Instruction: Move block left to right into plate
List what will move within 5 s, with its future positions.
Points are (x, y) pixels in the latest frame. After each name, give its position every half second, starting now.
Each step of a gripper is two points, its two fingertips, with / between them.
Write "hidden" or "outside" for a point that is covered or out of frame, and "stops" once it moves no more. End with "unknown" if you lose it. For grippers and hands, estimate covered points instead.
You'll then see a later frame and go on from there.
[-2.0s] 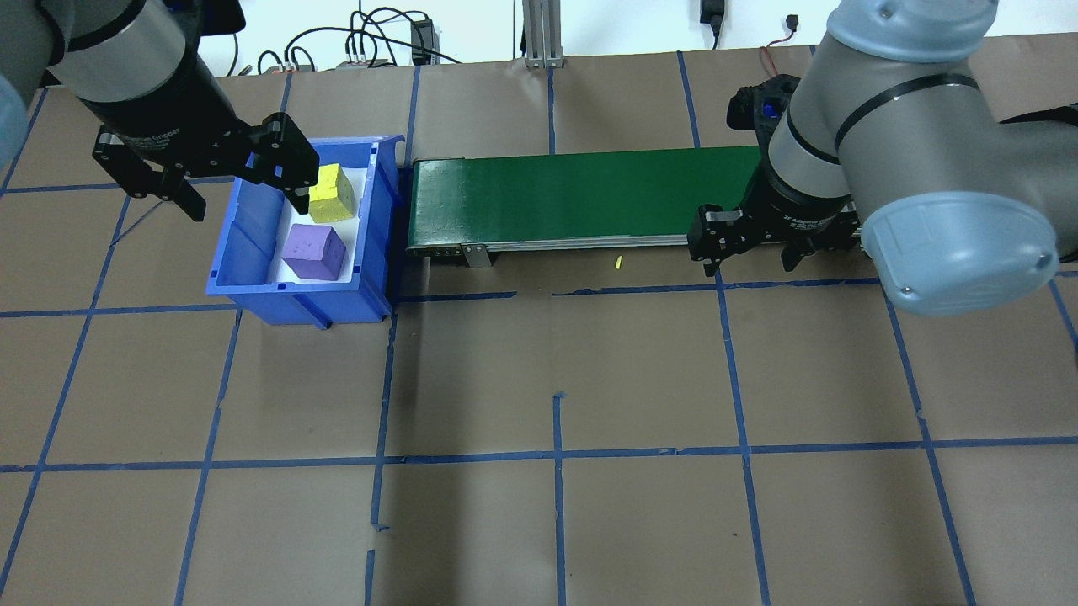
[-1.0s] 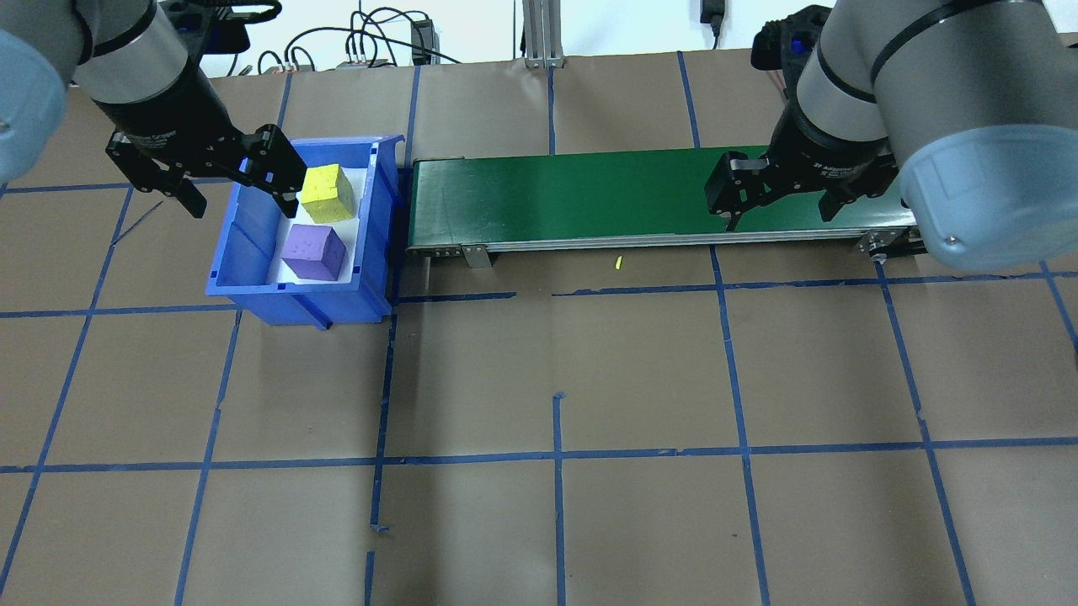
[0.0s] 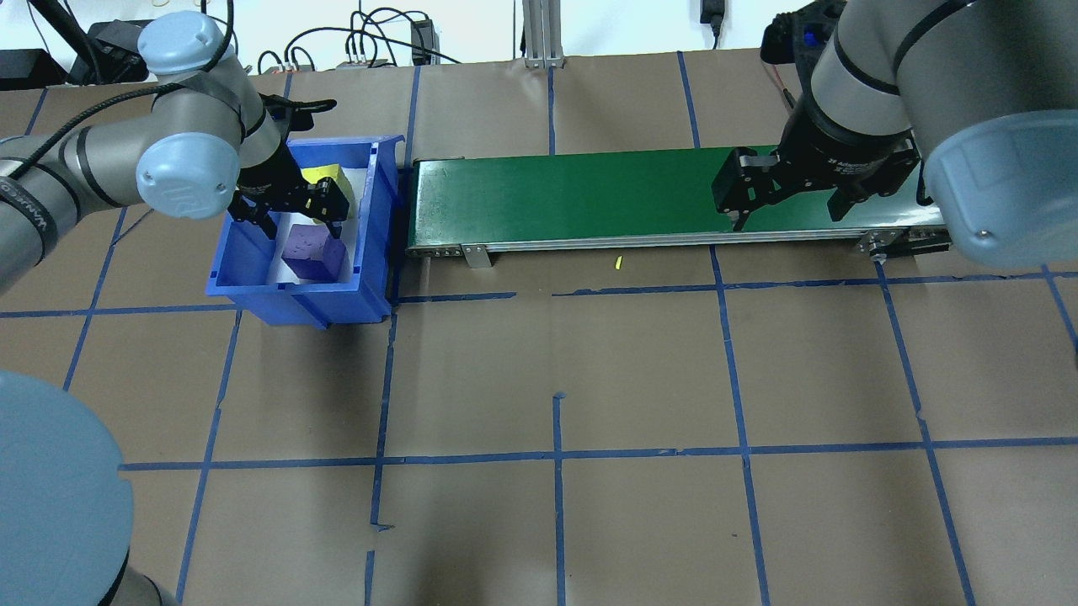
purple block: (313, 251) (310, 243) (309, 207) (364, 165) (440, 166) (466, 183) (489, 188) (511, 187) (532, 187) (556, 185) (579, 184)
yellow block: (328, 192) (328, 192) (328, 192) (328, 192) (328, 192) (328, 192) (328, 192) (327, 191) (322, 189) (301, 158) (395, 160)
robot's left gripper: (279, 235)/(334, 235) (309, 248)/(330, 248) (294, 207)/(316, 205) (360, 151)/(387, 147) (414, 168)/(474, 159) (406, 166)/(468, 156) (301, 155)/(363, 144) (298, 190)/(342, 181) (314, 193)/(335, 189) (291, 158)/(316, 153) (384, 155)/(412, 152)
robot's right gripper: (737, 222)/(828, 214) (734, 224)/(826, 216) (733, 223)/(824, 216) (733, 223)/(824, 215) (731, 228)/(821, 220) (730, 228)/(820, 220) (712, 185)/(797, 181) (667, 131)/(740, 133) (650, 102)/(714, 112) (641, 125)/(700, 141) (630, 140)/(687, 161)

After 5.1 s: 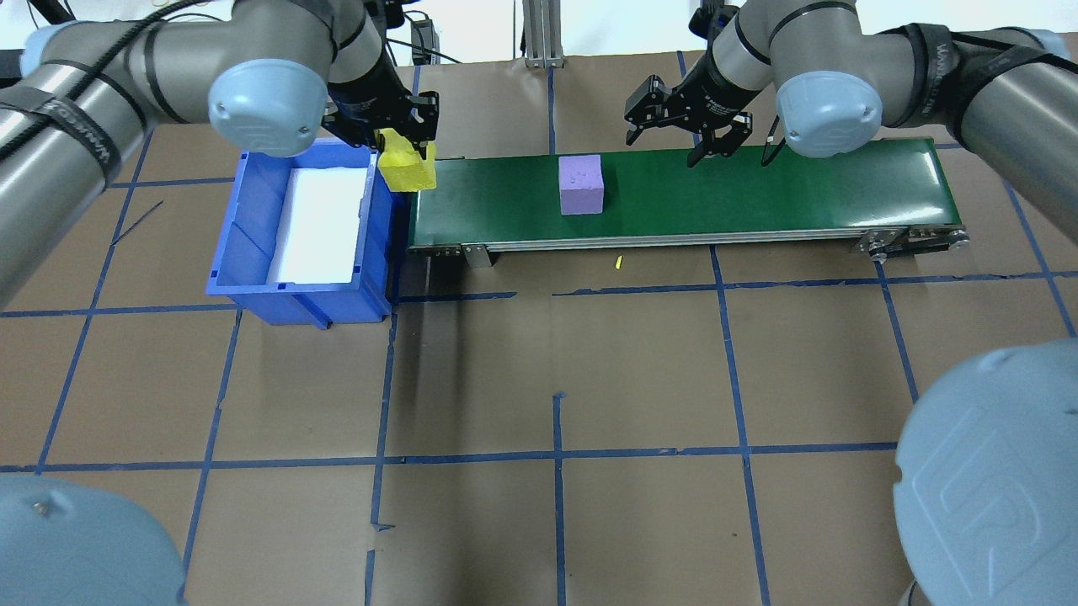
purple block: (581, 183) (604, 183) (626, 182) (648, 182) (673, 179) (795, 159) (1041, 215) hidden hidden hidden hidden
yellow block: (406, 160) (443, 187) (469, 189) (492, 187) (512, 187) (533, 185) (555, 185) (580, 183) (603, 183) (625, 182) (647, 181)
robot's left gripper: (392, 157)/(422, 154) (420, 180)/(477, 177) (402, 162)/(466, 159) (280, 154)/(361, 151) (223, 203)/(314, 199) (226, 184)/(316, 186) stops
robot's right gripper: (630, 141)/(687, 162) (629, 146)/(685, 168) (629, 148)/(686, 169) (629, 153)/(684, 174) (660, 174)/(674, 177) (777, 154)/(792, 152) (1054, 223)/(1066, 218) outside outside outside (926, 192)/(993, 197)

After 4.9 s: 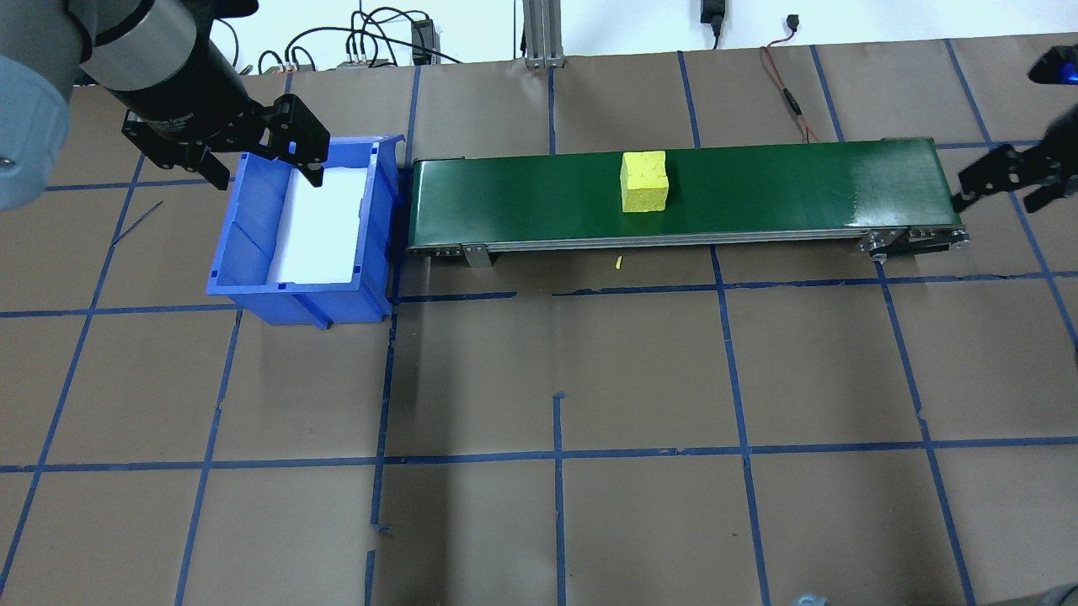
yellow block: (643, 182) (665, 180) (686, 180) (709, 180) (750, 177) (866, 192) hidden hidden hidden hidden hidden
robot's right gripper: (960, 208)/(1029, 209) (786, 159)/(845, 176) (722, 149)/(775, 170) (690, 157)/(741, 177) (717, 179)/(735, 182) (844, 193)/(865, 187) outside outside outside outside outside

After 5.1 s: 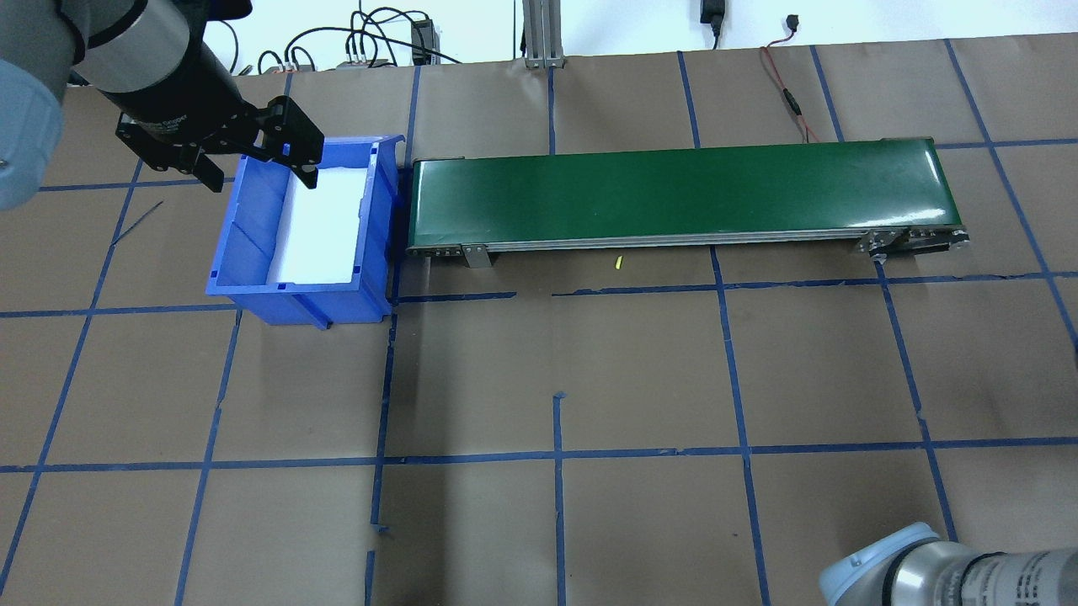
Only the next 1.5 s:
robot's right gripper: outside (937, 240)/(1004, 247) (786, 155)/(870, 165) (748, 170)/(837, 179)

